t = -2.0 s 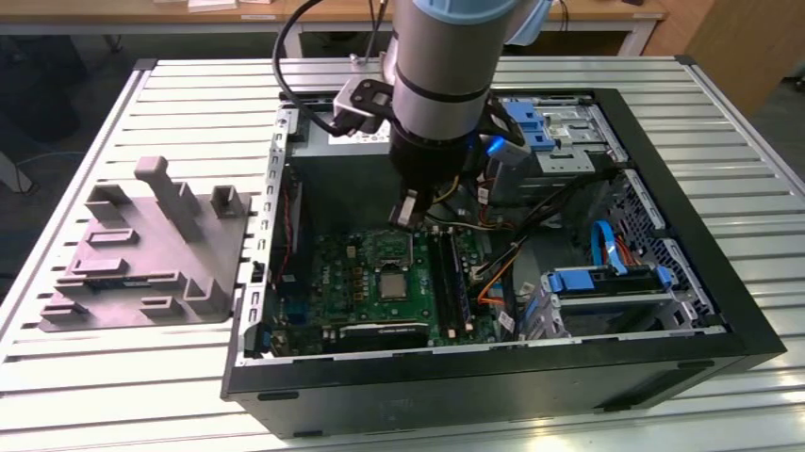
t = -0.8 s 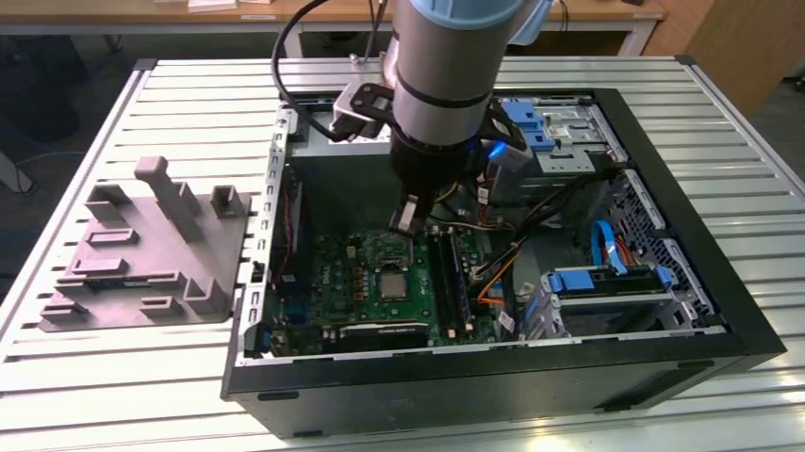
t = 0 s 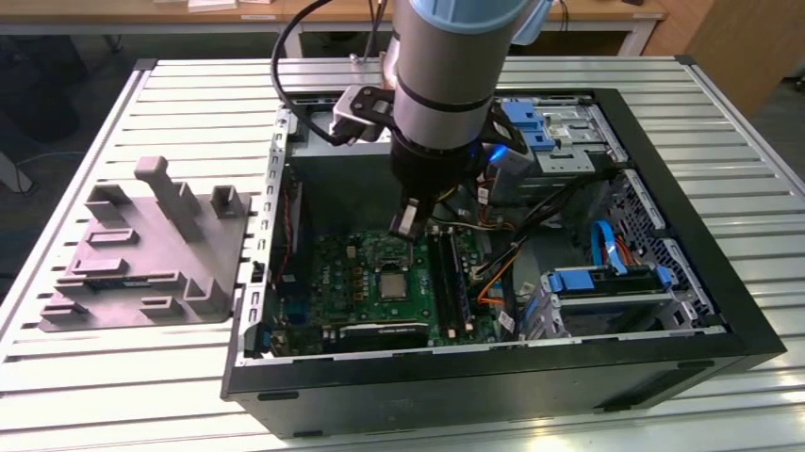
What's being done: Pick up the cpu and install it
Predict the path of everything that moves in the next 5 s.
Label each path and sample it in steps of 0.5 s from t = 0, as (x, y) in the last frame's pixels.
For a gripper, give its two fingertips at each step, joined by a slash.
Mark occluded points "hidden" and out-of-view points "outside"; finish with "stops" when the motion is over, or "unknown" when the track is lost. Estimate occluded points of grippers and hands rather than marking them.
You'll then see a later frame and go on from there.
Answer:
metal CPU socket load plate: (391, 255) (391, 257) (391, 259) (392, 276) (392, 286) stops

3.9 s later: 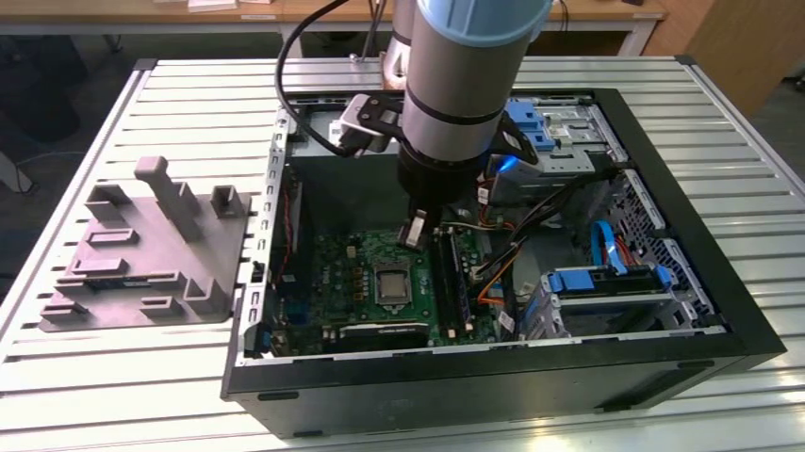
gripper: (421, 246)/(421, 246) (424, 245)/(424, 245) (424, 241)/(424, 242) (426, 237)/(425, 237) (429, 234)/(429, 234) (430, 232)/(430, 233) stops

